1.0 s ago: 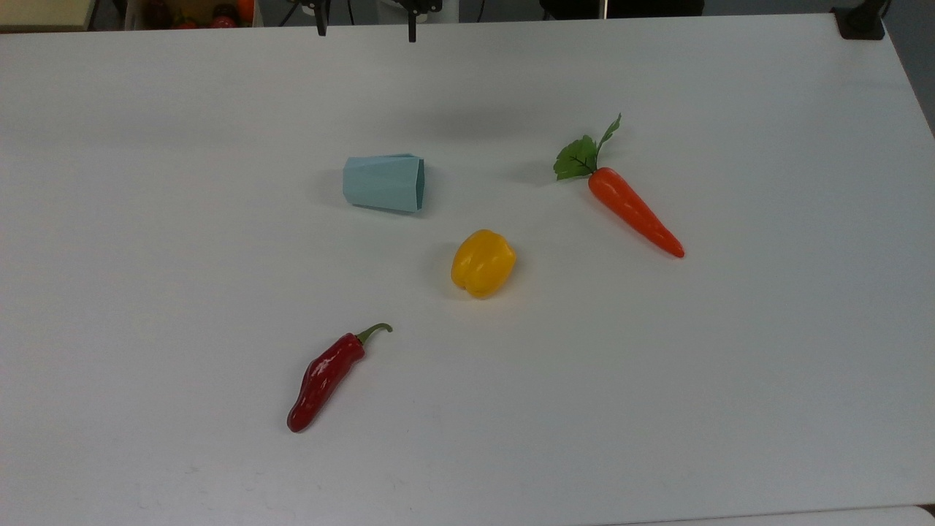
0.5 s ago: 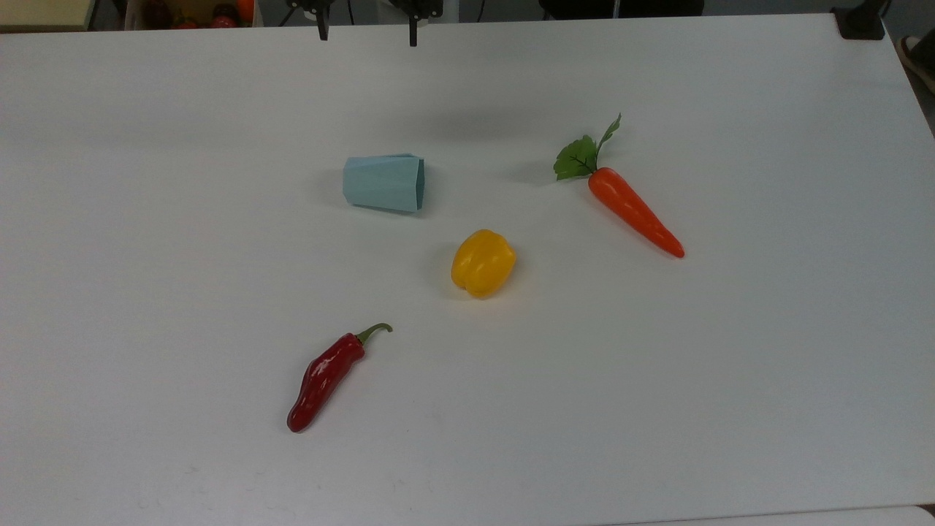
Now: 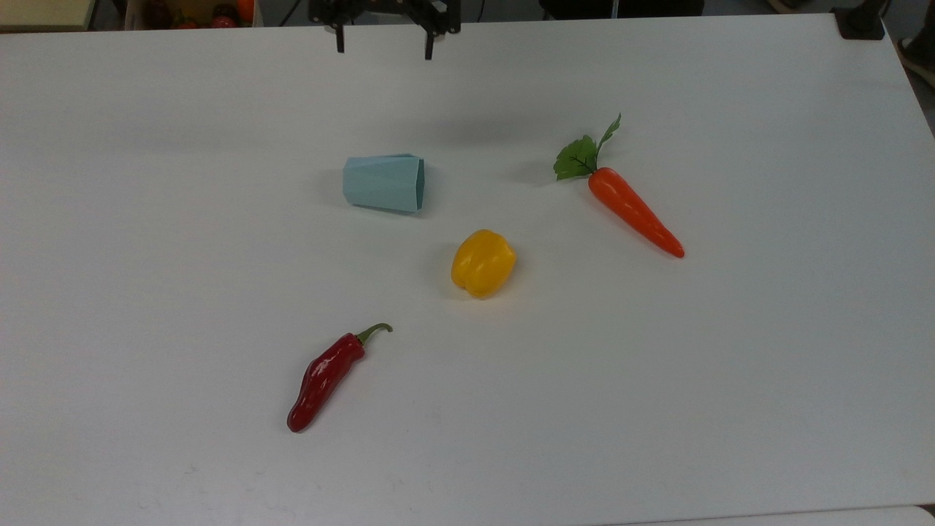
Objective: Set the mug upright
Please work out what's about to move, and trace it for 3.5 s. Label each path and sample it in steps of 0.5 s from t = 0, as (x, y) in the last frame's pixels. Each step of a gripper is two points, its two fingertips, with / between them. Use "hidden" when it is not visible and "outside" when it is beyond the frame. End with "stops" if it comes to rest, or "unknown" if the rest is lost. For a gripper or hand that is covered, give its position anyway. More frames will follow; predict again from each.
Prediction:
light blue faceted mug: (384, 183) (384, 183) (384, 183) (384, 183) (379, 174) (376, 156) (426, 174) (439, 195)
black two-finger gripper: (340, 53)/(428, 58) (387, 98)/(459, 115) (392, 141)/(446, 165) (378, 158)/(410, 175) (364, 157)/(377, 165) (354, 143)/(363, 149) (398, 171)/(406, 174) (402, 191)/(433, 202)

